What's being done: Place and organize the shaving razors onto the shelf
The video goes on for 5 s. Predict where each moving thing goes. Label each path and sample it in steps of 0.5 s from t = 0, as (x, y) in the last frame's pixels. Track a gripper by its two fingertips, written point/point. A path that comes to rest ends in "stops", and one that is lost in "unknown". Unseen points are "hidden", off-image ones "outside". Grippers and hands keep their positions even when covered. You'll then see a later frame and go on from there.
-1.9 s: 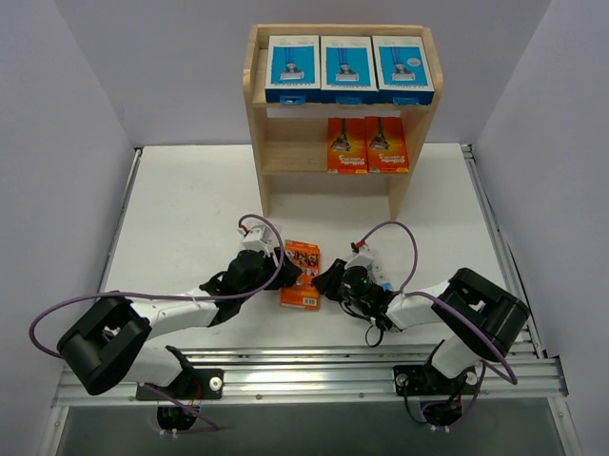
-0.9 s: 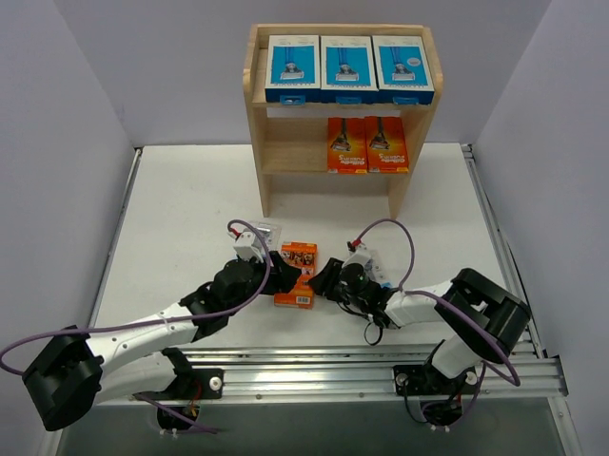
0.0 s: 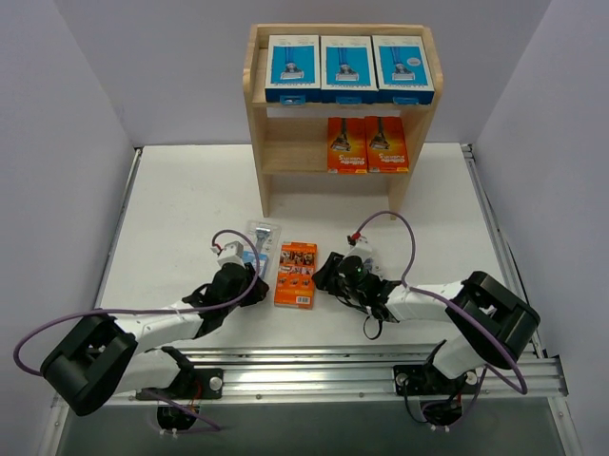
orange Gillette razor box: (296, 276) (297, 275) (298, 274) (300, 272) (304, 275) (307, 274) (284, 289) (244, 330) stops
robot's left gripper: (259, 288)/(268, 286) (272, 281)/(275, 281) (275, 283)/(278, 282) (279, 279)/(280, 278) (290, 288)/(291, 288) (297, 283)/(298, 283) (320, 258)/(321, 258) (332, 251)/(335, 251) (253, 247)/(268, 245) (240, 275)/(254, 269) (237, 284)/(251, 278)
robot's right gripper: (314, 277)/(322, 279) (311, 275)/(318, 277) (313, 278)/(315, 278) (314, 275)/(316, 276) (320, 272)/(321, 273) (324, 269)/(326, 270) (310, 277)/(313, 278) (290, 302)/(296, 303) (280, 319)/(292, 318) (256, 355)/(271, 352) (245, 360)/(261, 358)

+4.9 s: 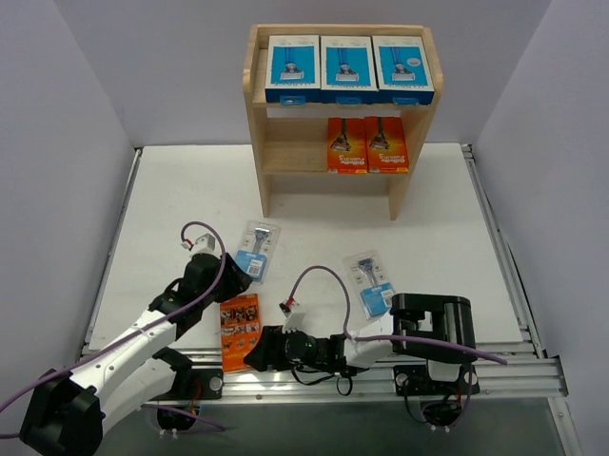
orange Gillette razor box: (242, 333) (239, 333) (246, 317) (261, 295) (278, 267) (281, 248) (276, 250) (267, 248) (250, 237) (253, 233) (257, 234)
robot's left gripper: (237, 284)/(251, 277) (236, 288)/(250, 282) (229, 244)/(246, 236) (215, 242)/(237, 235) (248, 261)/(262, 260) (254, 256)/(268, 255) (258, 243)/(269, 246) (257, 240)/(260, 242) (238, 224)/(246, 230) (244, 235)/(252, 244) (260, 236)/(267, 246)
robot's right gripper: (246, 360)/(261, 358) (249, 357)/(256, 357) (256, 333)/(257, 333) (276, 314)/(279, 314) (307, 271)/(310, 272) (301, 269)/(303, 269) (298, 279)/(299, 279) (296, 275)/(297, 275) (308, 256)/(316, 260) (311, 230)/(319, 236) (310, 224)/(316, 230)

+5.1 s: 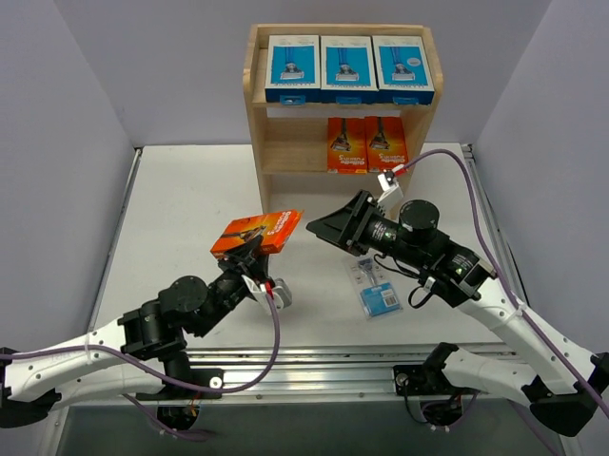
orange Gillette razor box: (257, 234) (254, 228) (259, 231) (262, 234) (261, 237) (270, 243) (298, 239) (312, 219) (311, 179) (307, 163) (303, 157)
robot's left gripper: (262, 237)/(269, 246) (264, 237)/(269, 244) (271, 241)/(275, 247) (275, 247)/(278, 253) (273, 250)/(276, 256) (272, 252)/(279, 262) (259, 245)/(276, 267) (220, 230)/(253, 256) (209, 233)/(246, 254) stops
robot's right gripper: (309, 225)/(315, 230) (306, 231)/(313, 236) (305, 234)/(311, 237) (301, 240)/(303, 242) (297, 247)/(297, 247) (304, 252)/(304, 252) (319, 245)/(319, 245) (328, 227)/(328, 227) (322, 191)/(322, 191) (312, 172)/(312, 172) (307, 165)/(307, 165)

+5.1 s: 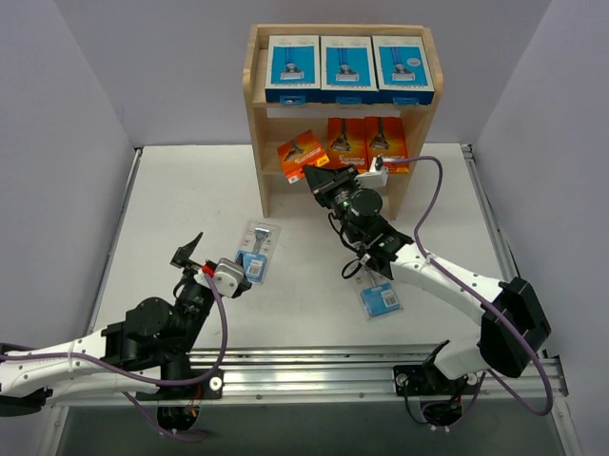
robot's left gripper: (204, 233)/(243, 253) (206, 233)/(244, 254) (209, 235)/(246, 256) (210, 235)/(247, 256) (209, 235)/(246, 255) (206, 234)/(244, 254) (206, 221)/(247, 237) (239, 205)/(266, 205) (265, 197)/(279, 191) (272, 198)/(284, 190) (282, 187)/(293, 180)
robot's right gripper: (305, 165)/(305, 165) (306, 163)/(306, 163) (298, 177)/(298, 177) (300, 184)/(300, 184) (297, 176)/(299, 186) (297, 175)/(304, 194) (325, 190)/(334, 206) (361, 231)/(371, 236) (383, 255)/(390, 258) (382, 262)/(388, 265) (381, 263)/(387, 266)

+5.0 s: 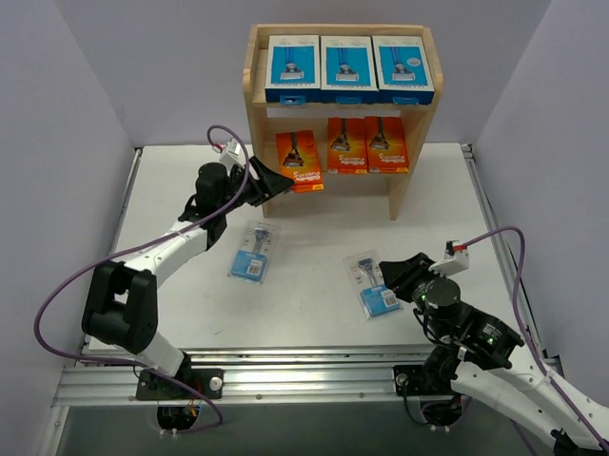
orange Gillette razor box: (299, 162) (301, 160) (303, 158) (296, 158) (289, 159) (283, 160) (281, 165) (280, 171) (279, 177) (274, 193) (259, 204)
robot's left gripper: (282, 187)/(293, 180) (289, 186)/(296, 182) (290, 181)/(296, 177) (284, 169)/(289, 166) (274, 160)/(279, 157) (263, 167)/(268, 163) (262, 161)/(265, 159) (267, 158)/(270, 156) (243, 170)/(244, 169) (240, 186)/(240, 185) (223, 188)/(223, 188)
robot's right gripper: (381, 263)/(387, 266) (380, 264)/(385, 267) (380, 264)/(386, 267) (383, 265)/(388, 268) (384, 266)/(389, 269) (387, 268)/(391, 271) (387, 269)/(391, 271) (370, 264)/(378, 268) (318, 229)/(325, 237) (300, 188)/(300, 195) (278, 200)/(280, 206)

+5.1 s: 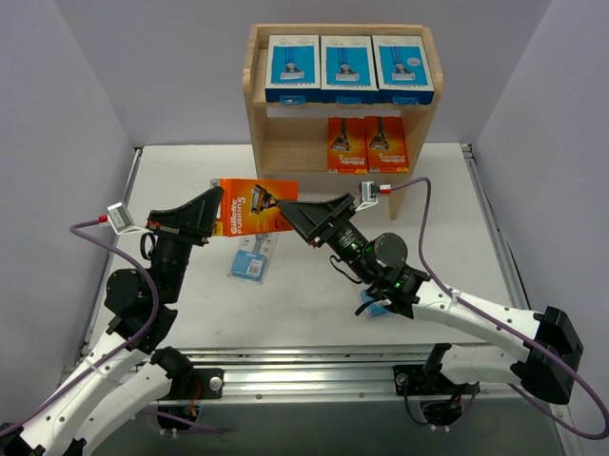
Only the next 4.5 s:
orange Gillette razor box: (254, 207) (253, 202) (249, 202) (242, 204) (246, 203) (265, 203) (289, 206) (304, 219) (312, 232) (312, 235)
robot's left gripper: (218, 186)/(219, 186) (216, 180)/(217, 180) (213, 180)/(213, 180) (209, 186)/(209, 186) (204, 205)/(204, 205) (220, 233)/(222, 229) (203, 242)/(223, 237) (259, 243)/(279, 254) (264, 248)/(276, 261) (275, 253)/(282, 266)
robot's right gripper: (279, 202)/(280, 209) (267, 225)/(268, 234) (258, 222)/(258, 232) (263, 214)/(262, 224) (273, 201)/(273, 207) (289, 194)/(288, 196) (318, 188)/(318, 190) (326, 199)/(326, 200) (336, 207)/(335, 208) (336, 208)/(335, 209)

